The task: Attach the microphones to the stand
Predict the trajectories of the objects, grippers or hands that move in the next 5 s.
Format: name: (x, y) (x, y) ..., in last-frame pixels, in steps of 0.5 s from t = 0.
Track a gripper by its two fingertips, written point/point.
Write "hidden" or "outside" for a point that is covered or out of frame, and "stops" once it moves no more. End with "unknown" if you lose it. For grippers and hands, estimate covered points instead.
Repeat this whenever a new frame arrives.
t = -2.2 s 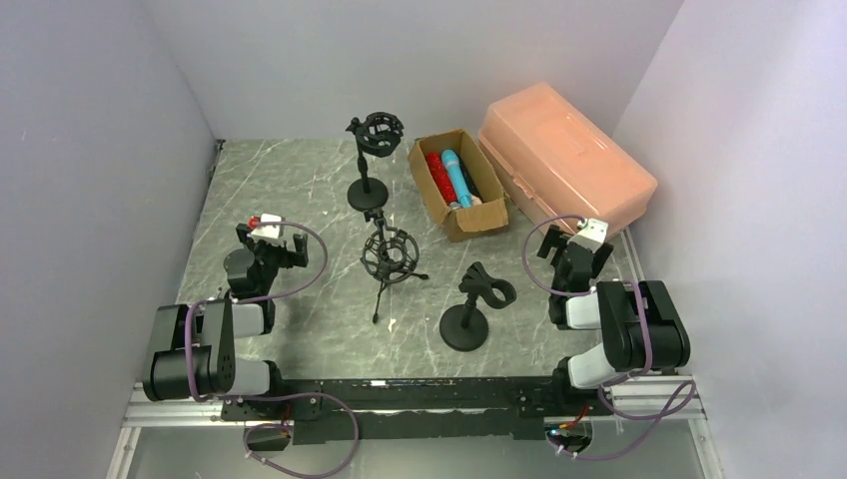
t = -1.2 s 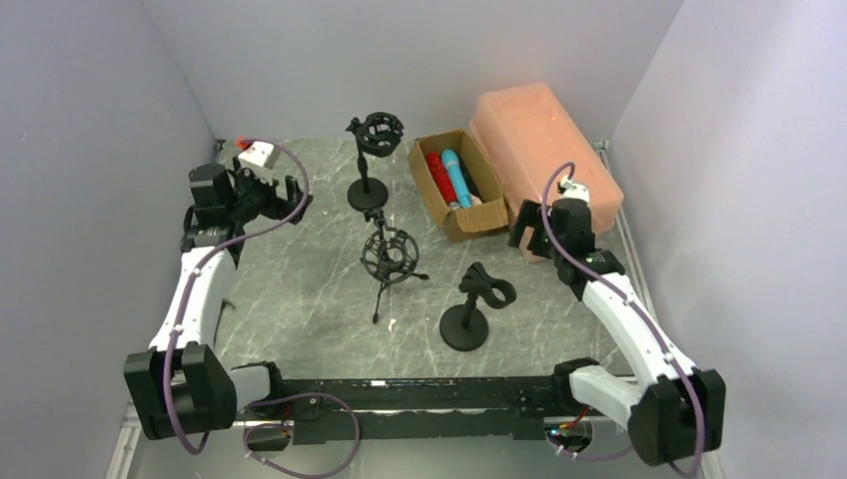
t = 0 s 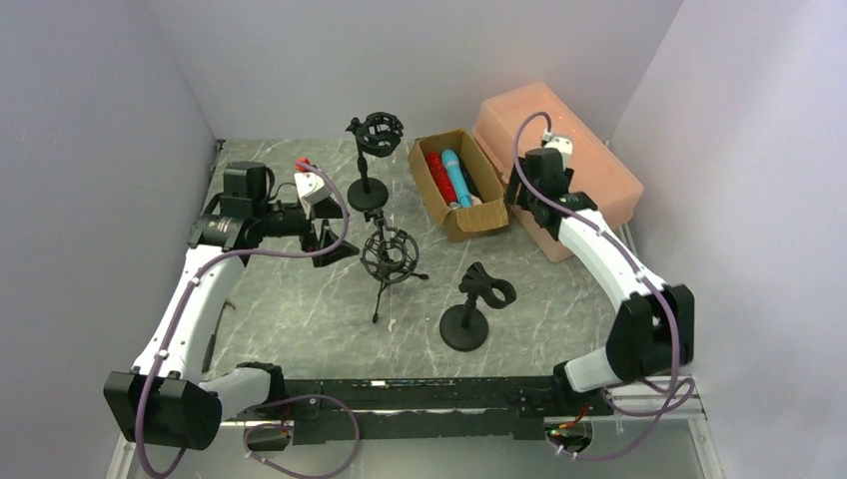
black tripod microphone stand: (389, 259) (389, 259) (393, 263) (370, 258) (301, 216) (292, 219) (288, 218) (278, 214) stops
black round-base clip stand: (472, 307) (472, 307) (472, 307) (472, 307) (472, 307) (472, 307) (472, 305) (446, 273) (394, 231) (363, 218) (356, 231)
robot's left gripper: (349, 215)/(359, 250) (374, 228)/(376, 262) (393, 230)/(392, 250) (382, 230)/(382, 233) (301, 186)/(302, 189) (279, 178)/(296, 205) (260, 170)/(281, 198) (230, 175)/(256, 198) (190, 185)/(222, 200) (181, 171)/(218, 178) (185, 163)/(220, 166)
robot's right gripper: (516, 192)/(546, 199) (513, 184)/(551, 190) (494, 168)/(540, 171) (473, 182)/(512, 179) (462, 228)/(501, 216) (462, 277)/(497, 257) (464, 288)/(487, 271) (434, 254)/(453, 240) (370, 210)/(388, 196) (351, 195)/(369, 184) (339, 218)/(356, 206)

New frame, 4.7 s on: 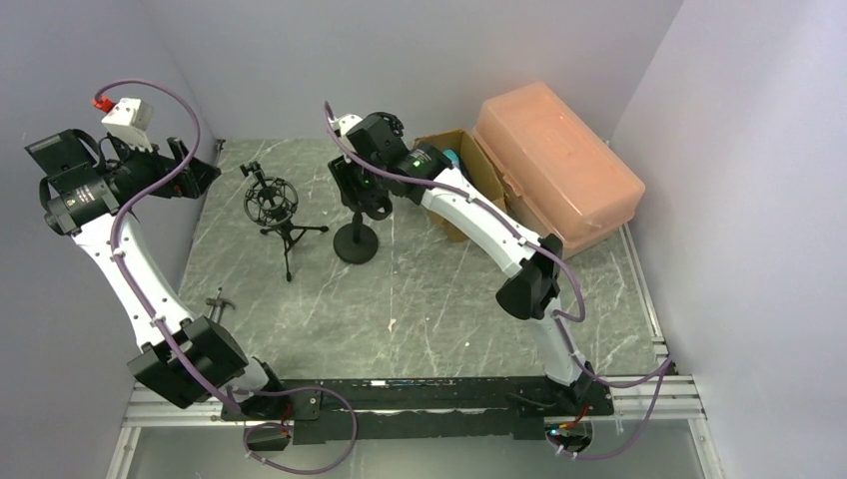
black round-base clip stand: (359, 221) (353, 241) (353, 241) (353, 241) (353, 241) (353, 241) (353, 241) (353, 241) (353, 241) (359, 236) (362, 235)
brown cardboard box: (458, 185) (458, 185) (458, 185) (458, 185) (449, 188) (429, 225) (422, 236) (422, 236) (427, 238) stops
blue microphone: (457, 179) (457, 179) (457, 179) (457, 179) hidden (428, 217) (422, 229) (423, 228) (444, 210) (484, 228) (506, 246)
red glitter microphone: hidden (443, 184) (443, 184) (443, 184) hidden hidden (405, 230) (405, 230) (408, 235) stops
peach microphone: hidden (462, 184) (462, 184) (462, 184) hidden hidden (429, 233) (429, 233) (428, 239) stops
black glitter microphone: (470, 181) (470, 181) hidden hidden hidden hidden (438, 233) stops
robot's left gripper: (181, 163)/(218, 169) (187, 161)/(220, 164) (185, 158)/(219, 161) (190, 158)/(224, 163) (203, 163)/(238, 174) (243, 167)/(275, 189) (314, 202)/(335, 232) (337, 216)/(356, 249) (374, 244)/(391, 277) (404, 257)/(416, 289) (414, 263)/(419, 300)
robot's right gripper: (345, 202)/(363, 191) (336, 224)/(356, 209) (359, 175)/(393, 156) (433, 190)/(455, 185) (436, 202)/(437, 202) (400, 243)/(403, 243) (428, 202)/(438, 203) (420, 231)/(435, 231) (432, 225)/(445, 226) (483, 234)/(496, 236) (501, 257)/(518, 259)

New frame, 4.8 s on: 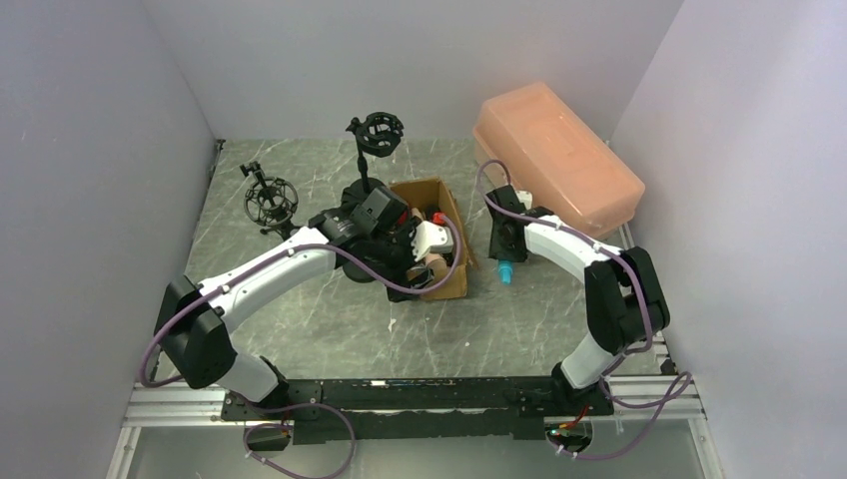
brown cardboard box: (429, 239) (430, 239) (428, 260) (424, 283) stops
blue microphone: (504, 241) (509, 257) (511, 263) stops
red glitter microphone: (412, 237) hidden hidden (406, 281) (404, 283) (405, 283) (444, 270) (484, 257) (482, 268) (473, 264) (470, 262)
peach microphone: (427, 241) (427, 241) (425, 261) (422, 282) stops
black glitter microphone: (441, 238) (441, 238) hidden hidden (435, 281) stops
robot's left gripper: (412, 263)/(419, 298) (418, 268)/(421, 296) (420, 290)/(420, 290) (405, 295)/(404, 335) (360, 258)/(367, 300) (342, 248)/(354, 290) (337, 238)/(353, 280) (333, 228)/(351, 269) (333, 233)/(352, 272) (329, 230)/(350, 269) (318, 223)/(342, 261)
robot's right gripper: (499, 257)/(512, 258) (496, 246)/(517, 250) (455, 216)/(475, 218) (413, 244)/(432, 244) (391, 273)/(413, 271) (395, 273)/(408, 272) (418, 218)/(433, 219) (474, 242)/(488, 243) (474, 249)/(493, 250) (398, 221)/(423, 218) (393, 274)/(414, 270)

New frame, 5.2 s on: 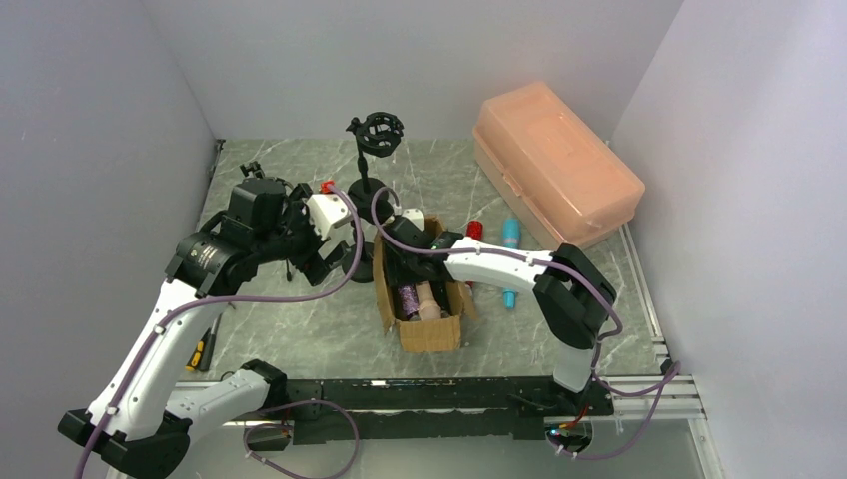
brown cardboard box: (421, 283) (421, 283) (421, 283) (421, 283) (421, 283) (419, 291) (409, 336) (390, 327) (371, 320) (361, 312) (360, 308)
peach microphone: (422, 283) (420, 283) (420, 283) (420, 283) (420, 283) (419, 291) (411, 335) (394, 324) (371, 313) (358, 307) (357, 303)
black glitter microphone: (435, 281) (435, 281) (435, 281) (435, 281) (435, 281) (434, 288) (427, 328) (410, 315) (389, 306) (375, 298) (372, 293)
purple glitter microphone: (405, 286) (402, 286) (402, 286) (402, 286) (402, 286) (401, 294) (392, 339) (375, 330) (353, 317) (342, 315) (343, 313)
robot's left gripper: (317, 223)/(341, 261) (318, 223)/(342, 260) (318, 223)/(342, 259) (330, 234)/(354, 267) (352, 245)/(375, 273) (347, 244)/(371, 272) (348, 243)/(369, 275) (342, 244)/(358, 281) (331, 256)/(331, 256) (315, 258)/(315, 258) (313, 262)/(313, 262)
robot's right gripper: (392, 279)/(411, 276) (399, 278)/(408, 277) (408, 245)/(408, 245) (416, 268)/(439, 266) (443, 231)/(466, 230) (445, 251)/(446, 251) (433, 288)/(434, 287) (407, 268)/(408, 268) (381, 266)/(396, 258) (358, 290)/(371, 278) (361, 321)/(377, 302)

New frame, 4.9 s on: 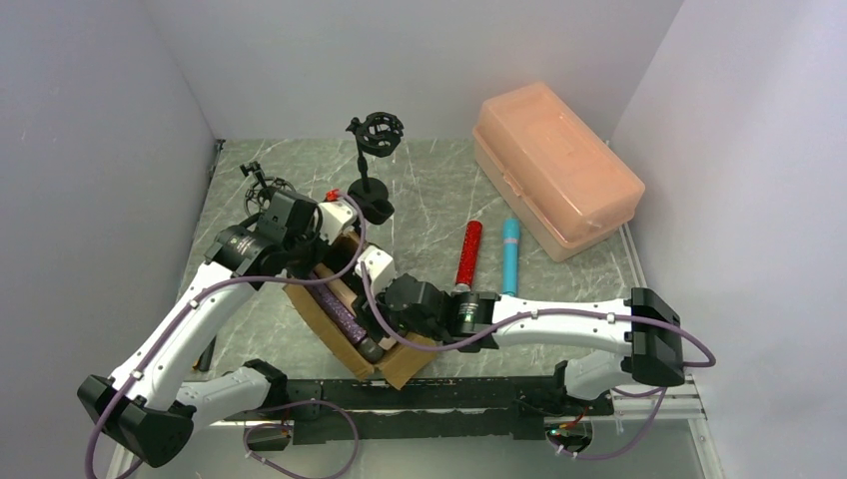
peach microphone: (357, 303) (359, 299) (360, 299) (359, 293) (382, 271) (425, 250) (476, 240) (481, 247) (489, 258) stops
robot's right gripper: (356, 318)/(372, 300) (362, 319)/(377, 301) (360, 321)/(375, 306) (362, 314)/(372, 304) (376, 297)/(387, 286) (437, 279)/(450, 272) (469, 263)/(482, 263) (474, 265)/(487, 265) (473, 264)/(495, 262) (425, 255)/(437, 254) (440, 268)/(449, 268)

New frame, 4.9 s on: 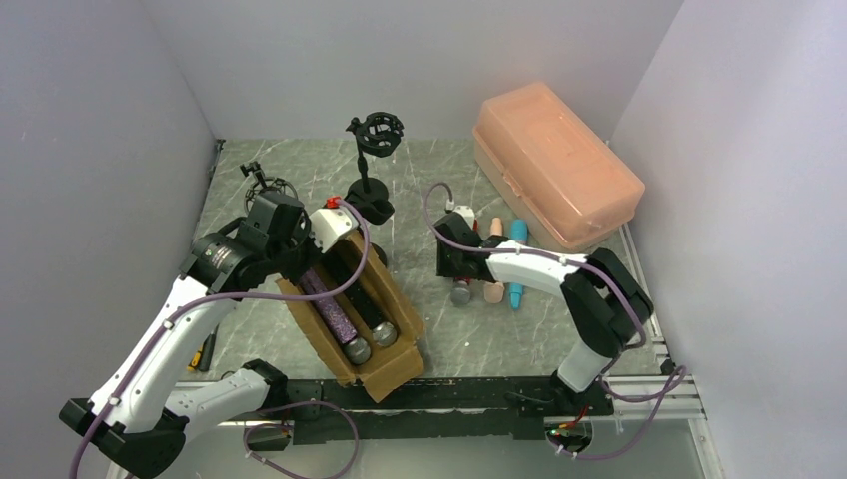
black glitter microphone: (361, 300) (361, 298) (363, 297) (370, 296) (370, 293) (405, 281) (442, 269) (443, 266) (449, 266) stops
robot's right gripper: (438, 269)/(446, 269) (401, 268)/(419, 260) (354, 308)/(371, 291) (351, 301)/(368, 286) (349, 295)/(362, 283) (389, 277)/(404, 268) (433, 262)/(448, 261) (428, 257)/(443, 257) (439, 261)/(453, 259) (437, 265)/(461, 261) (368, 267)/(393, 256)

